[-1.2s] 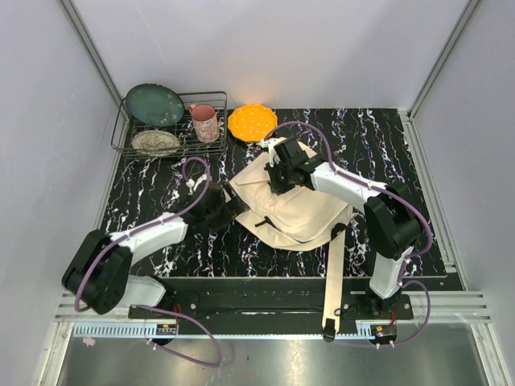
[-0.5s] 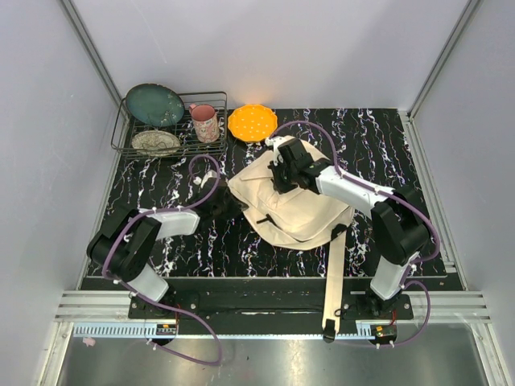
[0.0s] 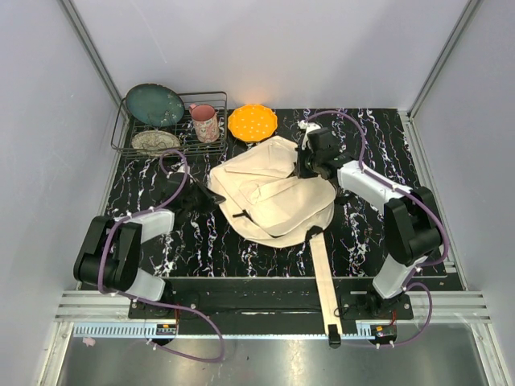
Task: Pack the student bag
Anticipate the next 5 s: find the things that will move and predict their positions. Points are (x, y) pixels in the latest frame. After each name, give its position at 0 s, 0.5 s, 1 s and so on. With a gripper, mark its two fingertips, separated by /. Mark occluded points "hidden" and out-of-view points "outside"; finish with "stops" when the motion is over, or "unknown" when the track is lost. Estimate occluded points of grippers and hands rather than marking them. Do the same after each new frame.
robot's left gripper: (223, 198)/(223, 198) (219, 199)/(219, 199) (216, 196)/(216, 196) (229, 186)/(229, 186) (221, 184)/(222, 184) (219, 167)/(237, 163) (267, 169)/(284, 179) (268, 180)/(279, 190) (272, 189)/(275, 191) stops
robot's right gripper: (298, 171)/(298, 171) (307, 161)/(307, 161) (305, 161)/(305, 161) (324, 175)/(324, 175) (344, 180)/(344, 180) (321, 169)/(330, 174) (313, 161)/(322, 166) (311, 161)/(320, 166) (290, 167)/(300, 170) (292, 172)/(303, 173) (298, 168)/(306, 169)

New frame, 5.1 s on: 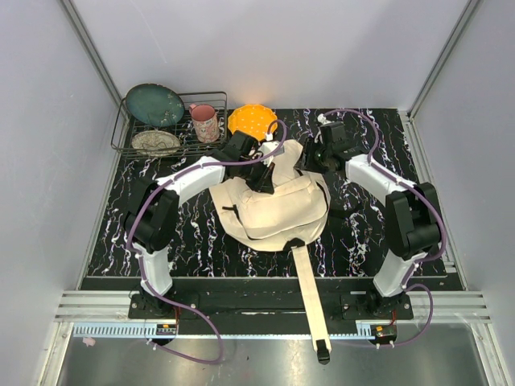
cream backpack: (271, 200) (271, 201) (271, 204) (271, 207) (270, 205) (273, 208) (276, 214) (274, 216) (275, 215) (279, 213) (280, 208)
robot's left gripper: (274, 192)/(274, 192) (274, 191)/(274, 191) (272, 192)/(272, 192) (271, 188)/(271, 188) (269, 166)/(269, 166) (276, 172)/(276, 173) (275, 187)/(275, 187) (261, 190)/(277, 196) (216, 190)/(239, 189) (219, 223)/(239, 215) (248, 163)/(262, 156)
robot's right gripper: (296, 167)/(305, 169) (297, 173)/(300, 173) (305, 172)/(305, 172) (306, 167)/(306, 167) (327, 143)/(347, 152) (330, 176)/(352, 187) (316, 173)/(333, 183) (315, 189)/(332, 199) (316, 178)/(336, 187) (303, 187)/(315, 196) (312, 188)/(314, 190)

